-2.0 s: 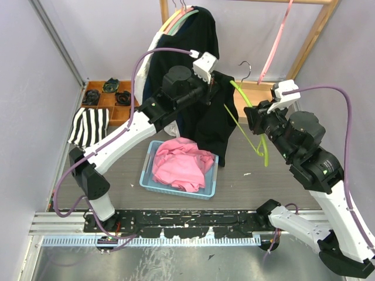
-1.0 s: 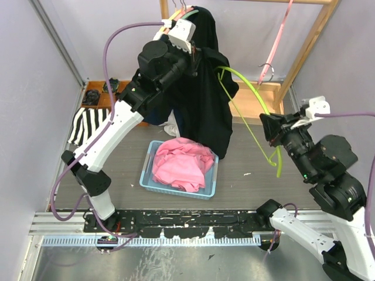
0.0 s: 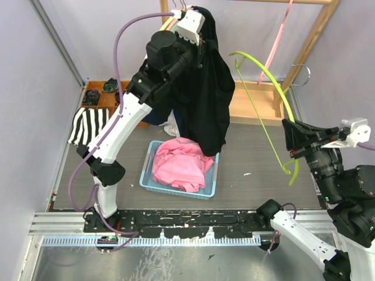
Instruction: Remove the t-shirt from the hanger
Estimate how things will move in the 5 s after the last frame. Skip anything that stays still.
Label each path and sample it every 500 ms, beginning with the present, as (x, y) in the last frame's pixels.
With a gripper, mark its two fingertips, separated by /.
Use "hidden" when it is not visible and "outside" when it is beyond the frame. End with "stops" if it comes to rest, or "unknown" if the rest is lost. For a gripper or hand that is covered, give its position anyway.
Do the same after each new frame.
lime green hanger: (270, 110) (276, 105) (268, 108) (262, 110) (256, 112) (246, 112) (238, 108) (236, 105) (235, 94) (235, 75) (244, 58)
black t-shirt with white lettering: (209, 97) (207, 97) (178, 104) (169, 121) (174, 143) (179, 156) (181, 162) (184, 166) stops
robot's left gripper: (206, 43)/(206, 43) (204, 43)/(204, 43) (163, 21)/(163, 21) (158, 44)/(158, 44) (170, 97)/(170, 97) (174, 131)/(174, 131) (167, 161)/(167, 161) (183, 165)/(183, 165) (186, 172)/(186, 172) (178, 159)/(189, 165) (167, 154)/(179, 161)
robot's right gripper: (284, 117)/(287, 116) (291, 114)/(294, 113) (273, 111)/(276, 111) (271, 112)/(274, 112) (265, 112)/(268, 112) (253, 110)/(256, 109) (245, 104)/(248, 104) (243, 101)/(246, 101) (240, 93)/(243, 93) (240, 70)/(243, 70) (253, 55)/(256, 55)

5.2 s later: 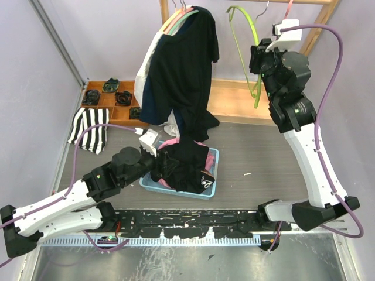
lime green hanger: (247, 49) (247, 40) (247, 36) (250, 35) (266, 40) (280, 43) (285, 43) (281, 46) (277, 48) (276, 46) (273, 44)
pink hanger: (276, 43) (276, 43) (276, 43) (276, 43) (279, 40) (294, 30) (295, 35) (292, 44) (288, 44) (286, 44) (284, 44)
robot's left gripper: (167, 154)/(179, 161) (167, 153)/(179, 160) (166, 153)/(178, 160) (165, 152)/(178, 159) (166, 153)/(178, 160) (166, 153)/(179, 160) (166, 152)/(179, 159) (167, 150)/(179, 157) (166, 149)/(179, 156) (164, 148)/(178, 155) (159, 146)/(174, 153)
robot's right gripper: (254, 47)/(258, 47) (253, 37)/(257, 37) (253, 32)/(256, 32) (256, 33)/(259, 33) (269, 38)/(272, 38) (285, 39)/(288, 40) (285, 37)/(301, 41) (288, 33)/(306, 37) (237, 45)/(253, 44) (217, 50)/(233, 49) (168, 61)/(183, 58)

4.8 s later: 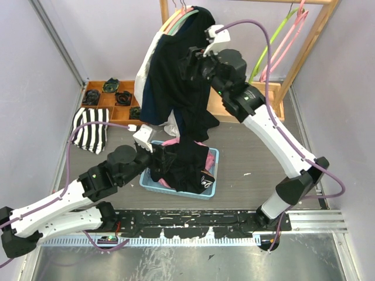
black t-shirt with orange print: (186, 71) (186, 71) (188, 72) (193, 74) (195, 78) (199, 80) (202, 81) (209, 79) (214, 77) (221, 78) (235, 78)
mint green hanger: (183, 25) (183, 25) (184, 25) (187, 26) (192, 30) (198, 32) (204, 32) (218, 34) (230, 34) (236, 36) (252, 36)
robot's left gripper: (162, 147)/(176, 154) (156, 147)/(170, 154) (154, 147)/(168, 154) (155, 148)/(170, 155) (156, 148)/(171, 155) (155, 147)/(170, 154) (156, 147)/(171, 155) (159, 147)/(174, 154) (162, 139)/(178, 146) (168, 120)/(186, 129) (169, 109)/(189, 118)
robot's right gripper: (179, 62)/(194, 59) (154, 54)/(169, 51) (158, 51)/(170, 51) (171, 53)/(182, 54) (188, 52)/(201, 53) (199, 51)/(207, 52) (204, 49)/(208, 49) (220, 47)/(224, 47) (231, 49)/(236, 49) (240, 59)/(245, 59) (258, 67)/(263, 66)

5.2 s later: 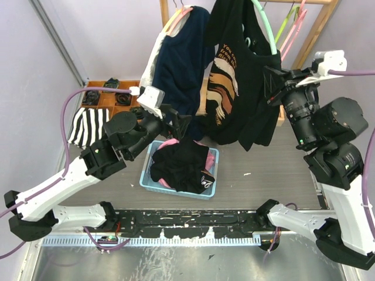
black t-shirt with orange print: (242, 77) (246, 76) (236, 91) (232, 103) (232, 107) (231, 109) (231, 109) (228, 113) (226, 114) stops
mint green hanger: (260, 35) (273, 36) (250, 55) (240, 69) (237, 73) (236, 75) (236, 77) (231, 80) (229, 82) stops
robot's left gripper: (172, 106)/(192, 116) (174, 99)/(195, 109) (188, 72)/(212, 85) (194, 50)/(218, 62) (203, 52)/(224, 61) (212, 53)/(220, 56) (222, 58)/(222, 58) (222, 72)/(230, 78) (213, 59)/(229, 72) (221, 56)/(236, 69) (228, 58)/(231, 61)
robot's right gripper: (267, 66)/(271, 65) (276, 68)/(281, 67) (259, 88)/(263, 88) (252, 100)/(256, 99) (249, 104)/(252, 103) (249, 107)/(252, 105) (247, 107)/(251, 105) (240, 105)/(243, 104) (238, 106)/(242, 105) stops

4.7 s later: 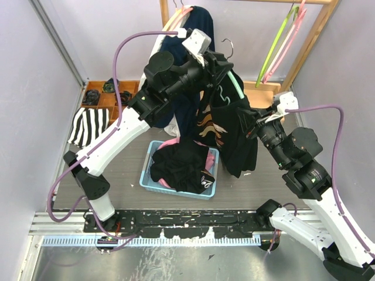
mint green hanger: (229, 83) (227, 83) (225, 83) (223, 78) (224, 75) (226, 76) (227, 76) stops
robot's left gripper: (224, 56)/(233, 64) (231, 60)/(231, 60) (227, 62)/(227, 62) (225, 55)/(225, 55) (224, 49)/(224, 49) (224, 51)/(224, 51) (220, 44)/(220, 44) (219, 41)/(219, 41) (220, 47)/(220, 47) (219, 45)/(219, 45) (218, 39)/(218, 39)
robot's right gripper: (238, 108)/(241, 107) (237, 108)/(241, 107) (235, 112)/(252, 105) (242, 121)/(259, 114) (249, 128)/(254, 126) (250, 131)/(254, 130) (254, 135)/(255, 135) (250, 139)/(261, 136) (254, 133)/(264, 130) (255, 132)/(255, 132) (257, 137)/(258, 137)

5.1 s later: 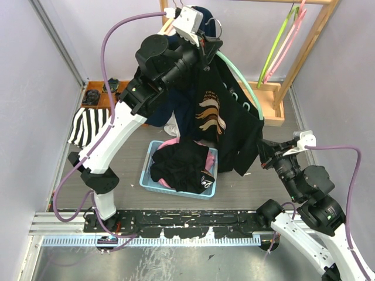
black t-shirt with orange print: (225, 113) (222, 112) (211, 118) (211, 126) (212, 130) (212, 131) (212, 131) (212, 129) (213, 126) (214, 125) (215, 124)
mint green hanger: (229, 78) (229, 80) (226, 96) (225, 107) (229, 115) (230, 118) (229, 118) (230, 118) (233, 117) (237, 117) (239, 117)
robot's left gripper: (219, 39)/(219, 39) (220, 37)/(220, 37) (218, 62)/(218, 62) (219, 70)/(219, 70) (225, 80)/(225, 80) (228, 83)/(228, 83) (227, 83)/(227, 83) (219, 77)/(229, 85) (205, 88)/(220, 99) (209, 88)/(218, 94) (213, 77)/(213, 77)
robot's right gripper: (257, 138)/(257, 138) (256, 141)/(256, 141) (258, 130)/(271, 129) (258, 109)/(276, 106) (234, 107)/(249, 101) (224, 110)/(236, 105) (230, 108)/(232, 107) (231, 108)/(234, 107) (235, 108)/(238, 107) (238, 110)/(241, 109) (244, 111)/(247, 110)

